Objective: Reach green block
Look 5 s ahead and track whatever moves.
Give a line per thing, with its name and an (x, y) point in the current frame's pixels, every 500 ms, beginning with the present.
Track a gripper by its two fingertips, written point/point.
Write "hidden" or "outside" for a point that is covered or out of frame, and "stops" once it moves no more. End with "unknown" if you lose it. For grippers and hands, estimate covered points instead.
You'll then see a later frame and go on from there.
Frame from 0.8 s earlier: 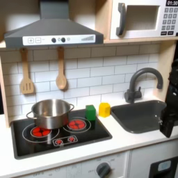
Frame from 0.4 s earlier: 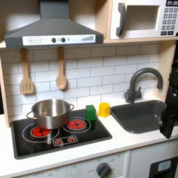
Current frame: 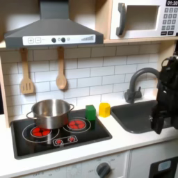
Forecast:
gripper: (156, 131)/(172, 126) (140, 124)/(156, 120) (123, 118)/(138, 114) (111, 113)/(126, 109) (102, 110)/(116, 107) (95, 109)/(109, 106) (89, 107)/(103, 104) (85, 107)/(98, 105) (83, 109)/(96, 107) (84, 110)/(97, 108) (83, 112)/(95, 109)

